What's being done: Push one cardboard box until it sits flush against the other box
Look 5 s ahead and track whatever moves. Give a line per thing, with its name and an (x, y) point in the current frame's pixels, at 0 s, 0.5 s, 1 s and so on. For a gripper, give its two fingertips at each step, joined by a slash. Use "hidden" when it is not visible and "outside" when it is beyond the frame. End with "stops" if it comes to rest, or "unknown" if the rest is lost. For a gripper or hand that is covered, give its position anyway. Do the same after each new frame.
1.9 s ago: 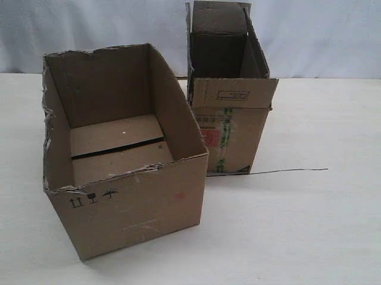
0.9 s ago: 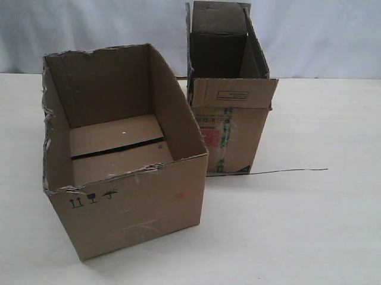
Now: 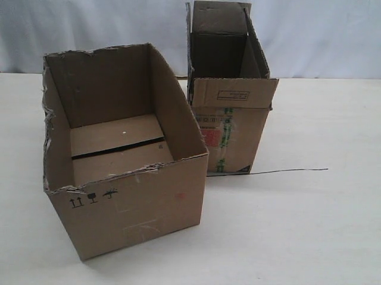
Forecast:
wide cardboard box with torn edges: (124, 151) (124, 151) (124, 151) (124, 151) (124, 151) (124, 151) (124, 151) (124, 151) (119, 140) (112, 123) (111, 110)
robot's left gripper: outside outside (14, 223)/(14, 223) outside (15, 212)/(15, 212) (136, 250)/(136, 250) outside (142, 263)/(142, 263) (131, 198)/(131, 198) (117, 167)/(117, 167) (114, 138)/(114, 138)

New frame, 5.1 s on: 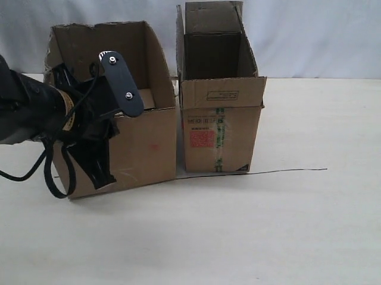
wide cardboard box with torn edges: (111, 107) (110, 102) (104, 96) (102, 95) (102, 95) (102, 95) (102, 95) (124, 91) stops
robot's left gripper: (115, 136)/(115, 136) (130, 137)/(130, 137) (121, 115)/(121, 115) (105, 86)/(105, 86) outside outside (51, 75)/(51, 75) (87, 71)/(87, 71) (93, 69)/(93, 69) (85, 62)/(85, 62) (80, 66)/(80, 66)

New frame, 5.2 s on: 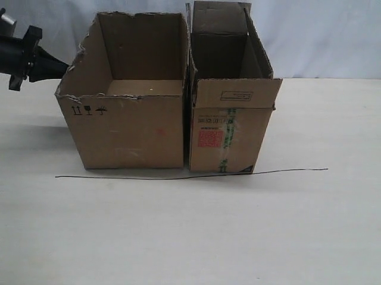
robot's left gripper: (77, 75)/(77, 75) (70, 77)/(70, 77) outside outside outside outside outside outside outside outside outside

